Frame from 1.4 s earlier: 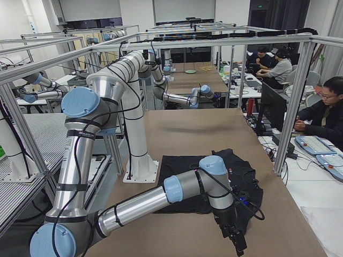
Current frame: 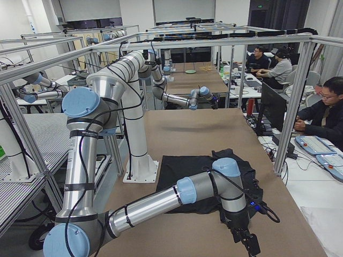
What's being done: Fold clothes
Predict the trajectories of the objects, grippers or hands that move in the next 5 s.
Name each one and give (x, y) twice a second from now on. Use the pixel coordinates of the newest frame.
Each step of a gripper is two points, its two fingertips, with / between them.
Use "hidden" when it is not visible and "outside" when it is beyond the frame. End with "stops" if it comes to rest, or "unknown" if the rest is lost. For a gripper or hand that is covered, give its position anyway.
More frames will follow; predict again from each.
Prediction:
left gripper: (215, 111)/(218, 110) (218, 114)/(220, 113) (220, 116)/(223, 115) (225, 121)/(227, 120) (232, 128)/(234, 127) (237, 134)/(239, 133) (238, 139)/(240, 138) stops
right gripper: (252, 256)/(257, 255) outside outside outside outside (271, 251)/(276, 250) (257, 241)/(262, 240) (251, 240)/(256, 239) (247, 239)/(251, 238) (245, 239)/(249, 238) (243, 239)/(247, 238)

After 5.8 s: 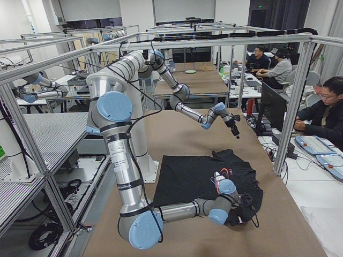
right gripper: (241, 224)/(243, 224) (241, 211)/(243, 210) (240, 197)/(242, 197) (239, 186)/(240, 185) (233, 187)/(235, 187) (227, 189)/(229, 188) (221, 190)/(223, 190) (214, 193)/(216, 193) (215, 195)/(216, 194) stops

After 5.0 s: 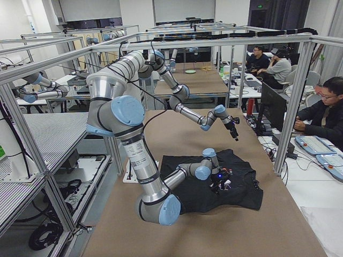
left gripper: (237, 141)/(238, 140) (237, 141)/(238, 140) (237, 141)/(238, 140) (237, 141)/(238, 140) (237, 141)/(238, 140) (237, 141)/(238, 140) (235, 143)/(237, 142) (233, 146)/(235, 145) (231, 147)/(233, 146) (229, 149)/(231, 148) (227, 150)/(229, 149)
right gripper: (217, 194)/(219, 194) (217, 194)/(219, 193) (217, 193)/(219, 192) (217, 190)/(219, 190) (216, 188)/(218, 188) (215, 189)/(217, 188) (217, 189)/(220, 189) (222, 189)/(224, 189) (222, 189)/(225, 189) stops

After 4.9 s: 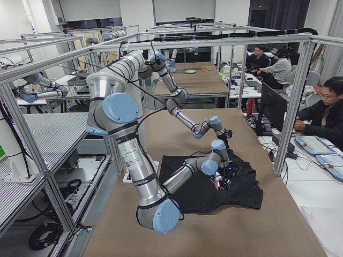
left gripper: (227, 150)/(229, 149) (228, 150)/(229, 149) (228, 150)/(229, 149) (226, 148)/(227, 147) (226, 154)/(227, 153) (226, 160)/(227, 159) (226, 162)/(227, 161) (226, 161)/(227, 161) (225, 159)/(226, 158) (224, 157)/(225, 156) (220, 153)/(222, 152)
right gripper: (224, 190)/(227, 189) (228, 192)/(231, 191) (231, 194)/(235, 193) (234, 199)/(237, 198) (235, 200)/(238, 199) (235, 201)/(238, 200) (236, 201)/(239, 201) (236, 201)/(239, 201) (235, 199)/(238, 199) (234, 197)/(237, 197) (227, 199)/(231, 198)

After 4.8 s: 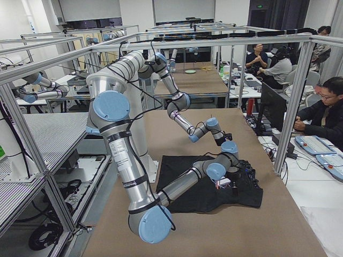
left gripper: (223, 155)/(225, 154) (217, 150)/(219, 149) (210, 147)/(212, 146) (202, 145)/(204, 144) (197, 144)/(199, 143) (195, 145)/(197, 144) stops
right gripper: (234, 196)/(237, 195) (220, 202)/(223, 201) (206, 209)/(210, 208) (193, 219)/(196, 218) (181, 223)/(185, 223) (172, 221)/(175, 220) (162, 219)/(166, 218) (159, 218)/(163, 217) (157, 217)/(160, 216) (154, 216)/(157, 215) (151, 214)/(155, 213)

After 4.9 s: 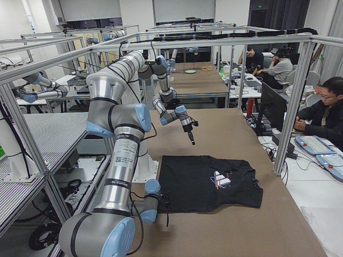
left gripper: (193, 145)/(195, 144) (193, 145)/(195, 144) (190, 146)/(192, 144) (180, 148)/(182, 147) (170, 151)/(172, 150) (165, 156)/(167, 155) stops

